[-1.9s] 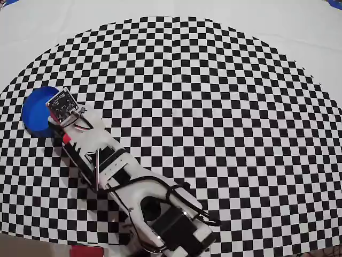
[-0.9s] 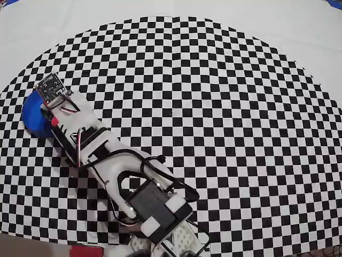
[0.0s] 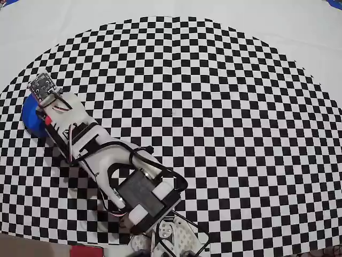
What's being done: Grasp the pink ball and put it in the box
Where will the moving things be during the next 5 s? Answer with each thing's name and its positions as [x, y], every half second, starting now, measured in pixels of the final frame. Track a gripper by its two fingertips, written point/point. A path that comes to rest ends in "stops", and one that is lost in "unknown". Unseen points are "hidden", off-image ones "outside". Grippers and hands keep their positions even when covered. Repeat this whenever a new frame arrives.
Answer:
gripper: [43, 83]/[35, 91] [44, 85]/[37, 92] [44, 86]/[37, 94] [44, 87]/[37, 94] [46, 84]/[38, 92] [48, 88]/[41, 95] [46, 85]/[38, 92] [44, 86]/[37, 93] [43, 85]/[36, 92] [43, 86]/[35, 94] [43, 86]/[26, 104]

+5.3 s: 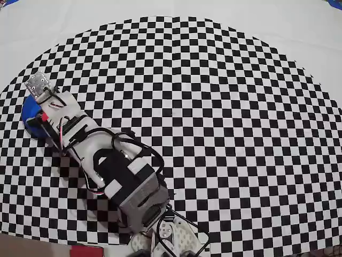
gripper: [42, 85]/[26, 103] [41, 89]/[41, 90] [30, 68]/[30, 69] [53, 43]/[52, 43] [118, 46]/[117, 45] [175, 51]/[175, 51] [179, 73]/[179, 73] [179, 93]/[179, 93] [173, 113]/[173, 113] stops

